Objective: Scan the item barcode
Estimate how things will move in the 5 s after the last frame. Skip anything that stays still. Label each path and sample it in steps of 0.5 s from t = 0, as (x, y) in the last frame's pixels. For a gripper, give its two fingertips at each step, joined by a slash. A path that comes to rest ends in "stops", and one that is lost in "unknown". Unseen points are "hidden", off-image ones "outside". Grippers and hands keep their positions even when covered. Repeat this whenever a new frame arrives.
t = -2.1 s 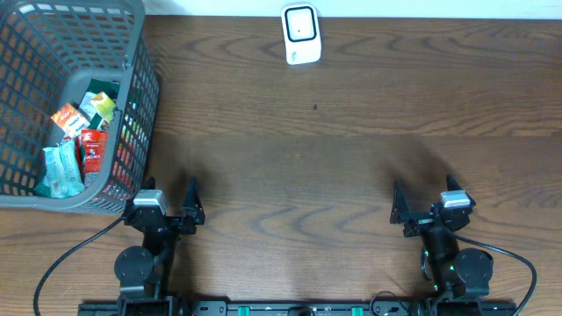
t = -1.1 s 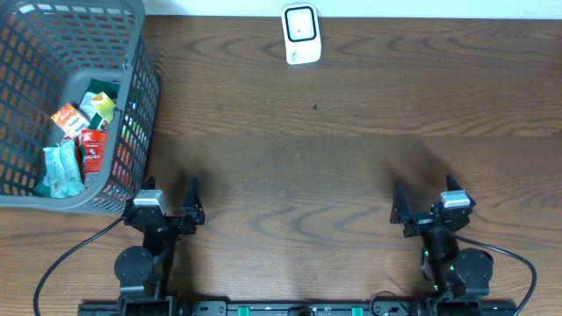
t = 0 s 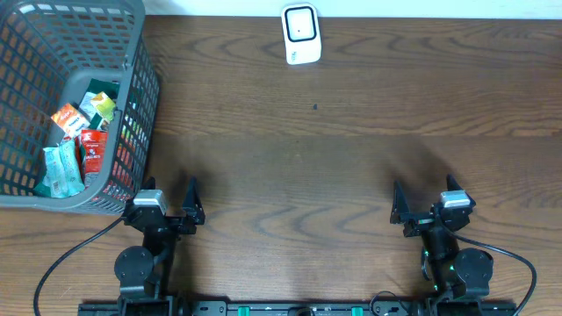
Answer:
robot's left gripper: (154, 178)/(193, 178) (155, 178)/(193, 178) (164, 179)/(203, 185) (172, 167)/(212, 175) (133, 85)/(180, 92) (58, 49)/(104, 31) (43, 84)/(79, 56) (63, 99)/(96, 74) (81, 113)/(111, 92) (93, 118)/(122, 98) (105, 122)/(123, 110)

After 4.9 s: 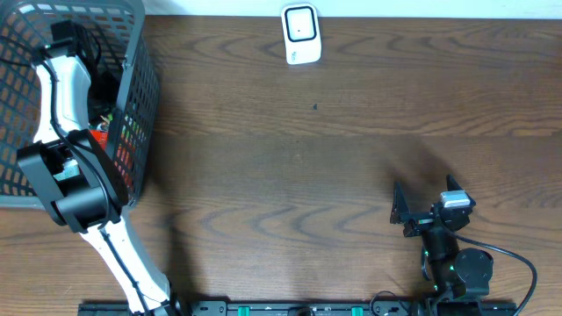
green juice carton: (112, 115) (112, 115) (95, 109) (76, 84) (246, 96) (353, 148) (359, 158) stops
robot's left gripper: (103, 119)/(122, 106) (112, 120)/(119, 115) (75, 100)/(83, 94) (34, 53)/(45, 45) (247, 71)/(259, 71) (357, 140)/(365, 142) (353, 144)/(377, 151) (352, 141)/(370, 146) (355, 145)/(356, 146) (357, 143)/(359, 144) (355, 149)/(356, 149)

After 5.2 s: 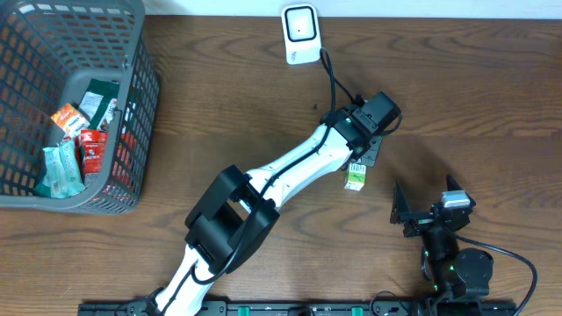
light teal wipes packet: (62, 169) (62, 169) (62, 169) (62, 169) (62, 169) (62, 169) (62, 169) (64, 166) hidden (95, 74) (222, 122)
robot's left gripper: (356, 147)/(357, 148) (317, 121)/(343, 129) (69, 65)/(111, 44) (17, 128)/(51, 100) (43, 160)/(75, 139) (51, 175)/(82, 156) (60, 177)/(86, 161) (68, 169)/(70, 168) (13, 127)/(16, 125) (91, 101)/(94, 99) (257, 129)/(259, 129)

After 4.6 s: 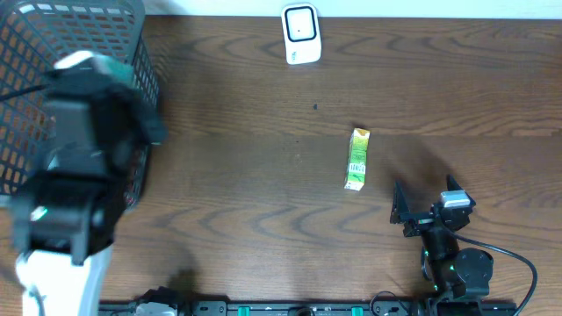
light teal wipes packet: (95, 74) (254, 134) (293, 152) (296, 154) (297, 154) (297, 154) (297, 154) (297, 154) (297, 154) (321, 155) (331, 156)
robot's left gripper: (125, 102)/(128, 100) (277, 137)/(279, 137) (288, 149)/(314, 151) (304, 134)/(306, 134) (299, 152)/(303, 153) (296, 157)/(305, 158) (295, 144)/(311, 147) (262, 134)/(263, 134) (272, 152)/(273, 152) (302, 161)/(306, 162) (308, 158)/(313, 159)

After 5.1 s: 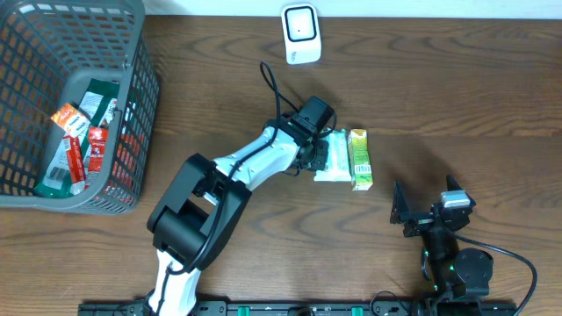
green juice carton: (360, 160) (369, 159) (378, 159) (383, 160) stops
light teal wipes packet: (332, 156) (342, 156) (350, 157) stops
robot's left gripper: (309, 159)/(314, 160) (321, 163)/(326, 164) (329, 158)/(334, 160) (333, 159)/(338, 161) (257, 87)/(287, 89) (2, 121)/(37, 91) (50, 158)/(85, 133) (76, 167)/(107, 145) (81, 166)/(114, 146) (103, 167)/(123, 154) (116, 154)/(117, 153)

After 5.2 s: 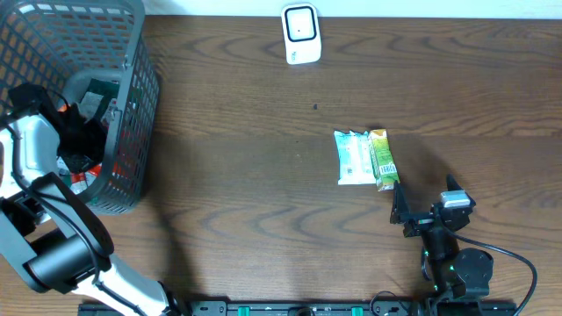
red snack bag: (102, 154) (68, 121) (25, 75) (143, 93) (282, 118) (308, 142) (306, 145) (306, 144) (306, 144) (303, 145) (304, 138)
robot's left gripper: (112, 152)/(114, 151) (56, 109)/(58, 108) (20, 86)/(22, 84) (152, 92)/(154, 91) (281, 115)/(282, 114) (308, 135)/(309, 134) (290, 136)/(316, 127) (303, 136)/(304, 136) (305, 150)/(307, 150) (304, 150)/(305, 150) (305, 129)/(306, 129)

